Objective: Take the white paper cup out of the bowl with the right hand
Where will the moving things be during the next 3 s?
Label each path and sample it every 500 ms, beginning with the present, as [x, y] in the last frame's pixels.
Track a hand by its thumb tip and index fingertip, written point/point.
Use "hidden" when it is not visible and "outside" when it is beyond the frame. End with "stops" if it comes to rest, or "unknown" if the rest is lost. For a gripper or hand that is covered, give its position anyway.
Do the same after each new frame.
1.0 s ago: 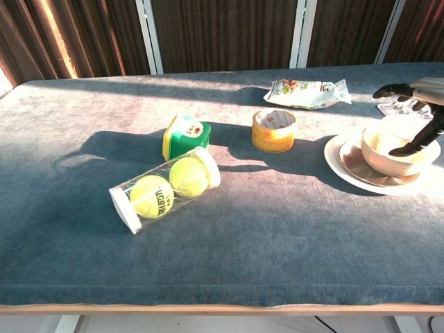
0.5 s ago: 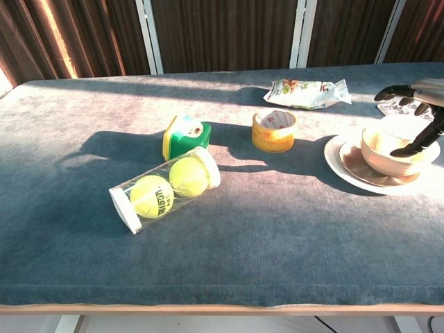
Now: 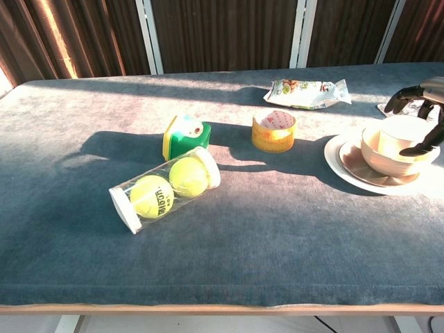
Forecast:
white paper cup: [402, 141] [402, 143] [402, 135] [379, 135] [326, 181] [311, 190] [305, 192]
five-fingered robot hand: [400, 153]/[386, 111] [398, 155]/[390, 119] [396, 141]/[394, 112] [370, 142]/[370, 112] [321, 188]/[314, 153] [324, 203]/[297, 139] [388, 163]/[353, 73]

